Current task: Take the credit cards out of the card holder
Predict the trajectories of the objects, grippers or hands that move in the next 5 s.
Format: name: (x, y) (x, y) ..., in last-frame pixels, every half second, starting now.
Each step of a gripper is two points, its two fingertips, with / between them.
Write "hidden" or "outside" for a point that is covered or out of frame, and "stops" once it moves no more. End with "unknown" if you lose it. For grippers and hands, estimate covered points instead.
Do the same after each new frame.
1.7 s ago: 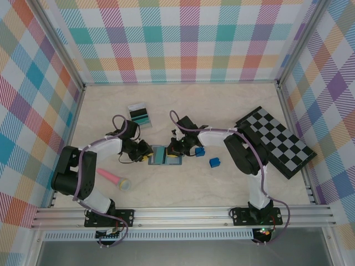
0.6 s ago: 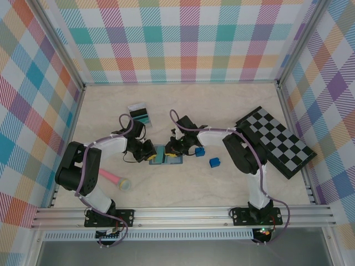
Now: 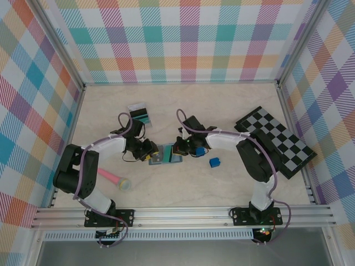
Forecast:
teal credit card: (168, 154) (166, 145) (165, 136) (164, 129) (163, 126) (148, 106) (143, 103) (141, 108) (142, 114) (144, 118) (145, 119)
robot's left gripper: (152, 156)/(157, 153) (152, 146)/(162, 135) (160, 137)/(165, 129) (161, 130)/(162, 128) (160, 126)/(160, 126) (145, 108)/(145, 108) (145, 102)/(145, 102) (138, 114)/(138, 114) (140, 117)/(140, 117) (143, 119)/(143, 119) (145, 117)/(145, 117)
robot's right gripper: (173, 153)/(173, 153) (175, 137)/(175, 137) (171, 130)/(171, 130) (171, 130)/(171, 130) (171, 126)/(175, 130) (181, 124)/(195, 130) (185, 124)/(199, 130) (184, 121)/(199, 128) stops

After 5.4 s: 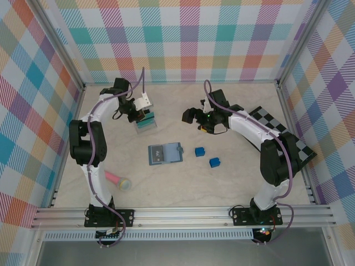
robot's left gripper: (144, 117)/(144, 117) (142, 119)/(142, 119) (140, 112)/(143, 117) (123, 100)/(133, 102) (119, 135)/(135, 128) (119, 151)/(135, 140) (131, 156)/(140, 148) (148, 155)/(151, 152) (152, 157)/(155, 154) stops
robot's right gripper: (183, 121)/(198, 128) (183, 121)/(198, 128) (182, 121)/(197, 128) (163, 137)/(177, 137) (155, 159)/(169, 155) (160, 159)/(173, 154) (163, 157)/(173, 154) stops

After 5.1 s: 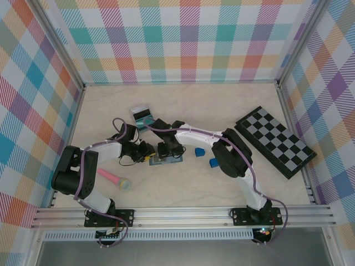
black credit card: (160, 154) (160, 154) (160, 153) (160, 153) (164, 153) (168, 153) stops
robot's left gripper: (152, 156)/(155, 154) (153, 156)/(156, 154) (156, 156)/(158, 154) (156, 155)/(158, 153) (168, 151)/(173, 148) (156, 147)/(160, 144) (158, 150)/(160, 149) (163, 154)/(164, 153) stops
robot's right gripper: (164, 156)/(173, 154) (165, 156)/(173, 154) (165, 155)/(173, 154) (169, 153)/(178, 152) (177, 144)/(188, 143) (174, 142)/(181, 142) (171, 150)/(173, 150) (177, 152)/(178, 152) stops

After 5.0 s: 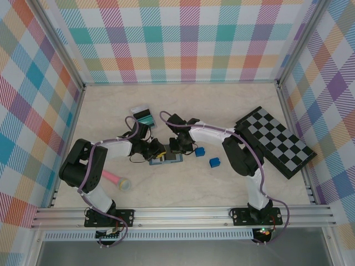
blue card holder: (166, 154) (166, 154) (166, 155) (166, 155) (165, 156) (165, 156) (163, 156) (159, 157) stops
black credit card: (170, 152) (168, 153) (166, 154) (164, 154) (163, 154) (163, 154) (159, 152) (147, 143) (138, 118) (137, 107) (140, 107)
white card with black stripe: (158, 154) (158, 155) (158, 156) (158, 157) (157, 157) (156, 157) (154, 157) (151, 157) stops
robot's left gripper: (165, 153)/(166, 152) (164, 153)/(165, 153) (162, 154)/(162, 154) (159, 154)/(159, 154) (158, 155)/(158, 155) (159, 155)/(161, 153) (157, 153)/(157, 153) (145, 144)/(145, 144) (138, 118)/(138, 118) (134, 105)/(134, 105) (140, 108)/(140, 108)
robot's right gripper: (175, 153)/(176, 153) (175, 153)/(176, 153) (175, 153)/(176, 153) (169, 152)/(172, 152) (167, 154)/(170, 154) (166, 155)/(169, 155) (166, 154)/(171, 154) (167, 146)/(181, 146) (176, 142)/(193, 144) (181, 139)/(198, 143) (180, 141)/(197, 145)

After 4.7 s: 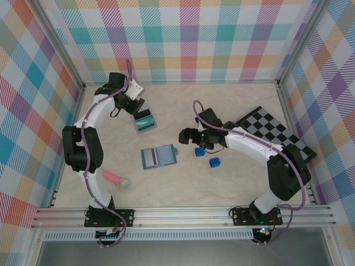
blue card holder: (159, 157) (159, 157) (159, 157) (159, 157) (159, 157) (159, 157) (159, 157) (160, 157) (165, 158) (170, 158) (170, 158)
black credit card: (138, 105) (141, 109) (142, 112) stops
white card with black stripe: (151, 157) (151, 157) (151, 157) (151, 157) (151, 157) (151, 157) (151, 157) (152, 157) (157, 157) (162, 157) (162, 157)
robot's left gripper: (137, 106)/(137, 106) (140, 109)/(140, 109) (139, 112)/(139, 112) (138, 112)/(139, 114) (133, 98)/(138, 100) (122, 117)/(131, 114) (117, 148)/(133, 138) (120, 155)/(134, 144) (132, 155)/(142, 147) (153, 155)/(155, 153) (156, 154)/(156, 153)
robot's right gripper: (181, 140)/(198, 144) (180, 143)/(196, 147) (178, 140)/(195, 145) (178, 141)/(194, 145) (173, 141)/(190, 144) (157, 154)/(170, 150) (151, 157)/(159, 156) (153, 154)/(161, 154) (164, 154)/(171, 154) stops

